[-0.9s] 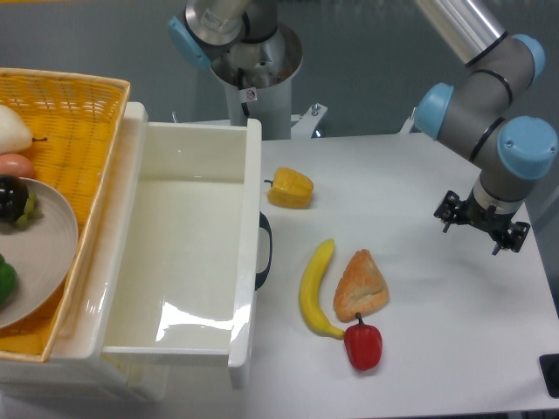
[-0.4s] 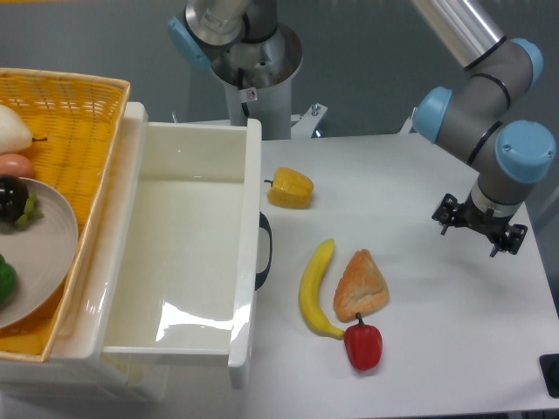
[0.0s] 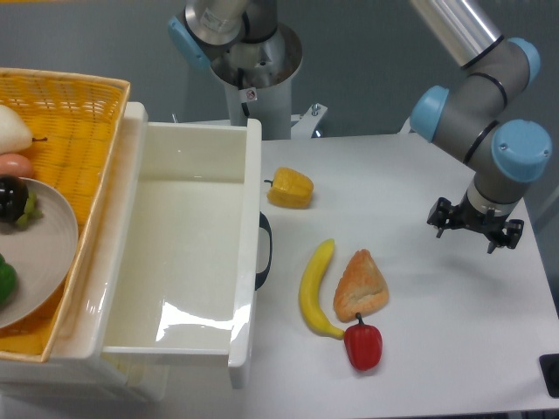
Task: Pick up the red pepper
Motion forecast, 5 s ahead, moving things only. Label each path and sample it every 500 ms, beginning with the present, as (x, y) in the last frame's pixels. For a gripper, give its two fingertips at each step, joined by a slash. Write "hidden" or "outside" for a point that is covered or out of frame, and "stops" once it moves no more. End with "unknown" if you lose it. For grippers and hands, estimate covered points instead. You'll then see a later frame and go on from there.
red bell pepper: (362, 346) (362, 346) (362, 346) (362, 346) (362, 346) (362, 346) (362, 346) (362, 346) (362, 347) (366, 344) (390, 318)
gripper: (487, 249)/(441, 234) (473, 252)/(424, 250) (452, 281)/(403, 289) (423, 304)/(376, 313) (400, 322)/(354, 331) (395, 336)/(349, 347) (388, 343)/(343, 354) (389, 345)/(343, 356) (383, 349)/(345, 358) (371, 351)/(354, 354) (394, 339)/(385, 340)

